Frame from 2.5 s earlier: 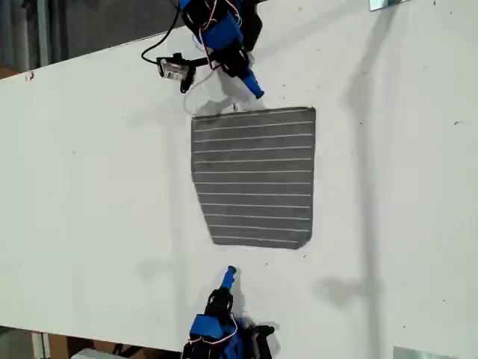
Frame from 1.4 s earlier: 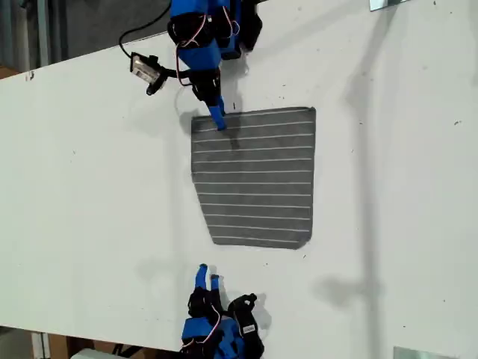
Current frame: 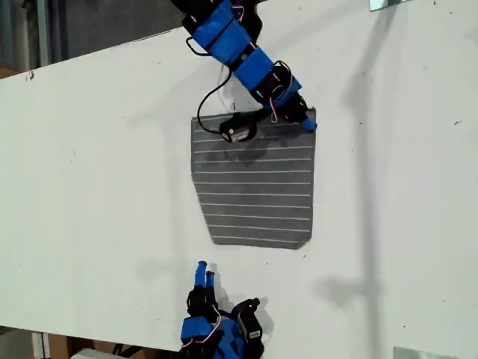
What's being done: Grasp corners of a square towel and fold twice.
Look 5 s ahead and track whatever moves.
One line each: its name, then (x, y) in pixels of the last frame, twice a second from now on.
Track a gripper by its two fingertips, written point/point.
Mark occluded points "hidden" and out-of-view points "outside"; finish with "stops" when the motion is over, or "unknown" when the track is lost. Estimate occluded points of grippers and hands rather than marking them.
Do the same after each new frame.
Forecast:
gray striped towel: (255, 177) (255, 178) (255, 178) (255, 178) (257, 177) (256, 177) (245, 177) (234, 177) (224, 177) (222, 184) (218, 188)
robot's left gripper: (212, 269)/(208, 262) (218, 270)/(216, 264) (262, 255)/(264, 243) (293, 249)/(297, 235) (307, 236)/(311, 224) (311, 234)/(311, 233) (302, 235)/(302, 235) (258, 231)/(258, 231) (231, 234)/(231, 234) (212, 240)/(212, 240) (206, 245)/(206, 244)
robot's right gripper: (296, 112)/(304, 126) (299, 121)/(299, 121) (298, 120)/(299, 120) (299, 119)/(299, 120) (300, 119)/(300, 119) (299, 118)/(299, 118) (284, 115)/(284, 115) (252, 129)/(253, 130) (218, 117)/(218, 118) (216, 122)/(216, 123) (213, 125)/(213, 125)

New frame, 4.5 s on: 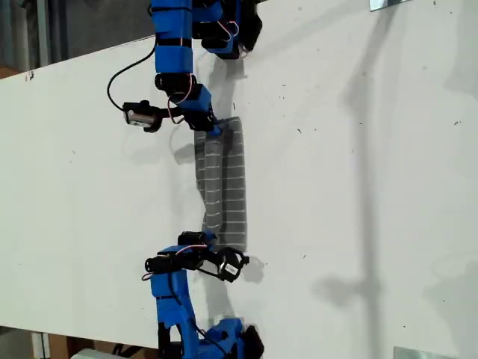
gray striped towel: (222, 184) (218, 188) (220, 188) (220, 190) (220, 192) (220, 192) (220, 193) (220, 196) (221, 186) (223, 167) (225, 147)
robot's left gripper: (213, 240)/(213, 239) (205, 245)/(205, 244) (218, 247)/(219, 247) (227, 248)/(227, 247) (228, 252)/(231, 240) (204, 271)/(205, 257) (208, 280)/(208, 267) (215, 286)/(210, 273) (212, 284)/(205, 270) (207, 285)/(199, 271) (207, 285)/(199, 271)
robot's right gripper: (216, 121)/(216, 122) (212, 125)/(212, 125) (221, 123)/(221, 123) (226, 118)/(227, 121) (227, 114)/(232, 132) (224, 113)/(229, 132) (220, 114)/(226, 136) (219, 122)/(226, 142) (221, 116)/(222, 117) (233, 82)/(233, 82) (231, 82)/(231, 83)

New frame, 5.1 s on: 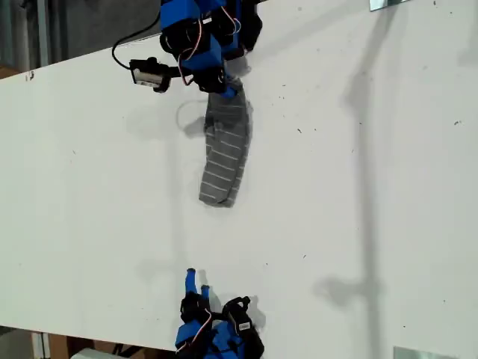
gray striped towel: (226, 144) (224, 157) (223, 164) (221, 170) (219, 173) (216, 174) stops
robot's left gripper: (207, 285)/(199, 271) (207, 285)/(199, 271) (207, 285)/(199, 271) (207, 285)/(199, 271) (207, 285)/(199, 271) (207, 285)/(199, 271) (207, 285)/(199, 271) (207, 285)/(200, 271) (220, 277)/(214, 265) (250, 279)/(248, 269) (256, 281)/(262, 278)
robot's right gripper: (229, 87)/(229, 87) (214, 129)/(214, 130) (208, 163)/(209, 163) (208, 184)/(209, 184) (210, 188)/(217, 201) (194, 187)/(202, 203) (207, 148)/(214, 165) (257, 105)/(261, 123) (267, 101)/(271, 119) (273, 95)/(276, 104) (270, 88)/(272, 96)

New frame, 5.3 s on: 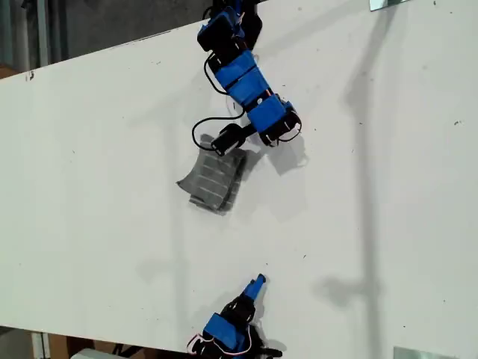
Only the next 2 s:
robot's right gripper: (270, 91)/(272, 98) (262, 69)/(264, 78) (258, 82)/(259, 92) (226, 95)/(223, 102) (233, 90)/(232, 95)

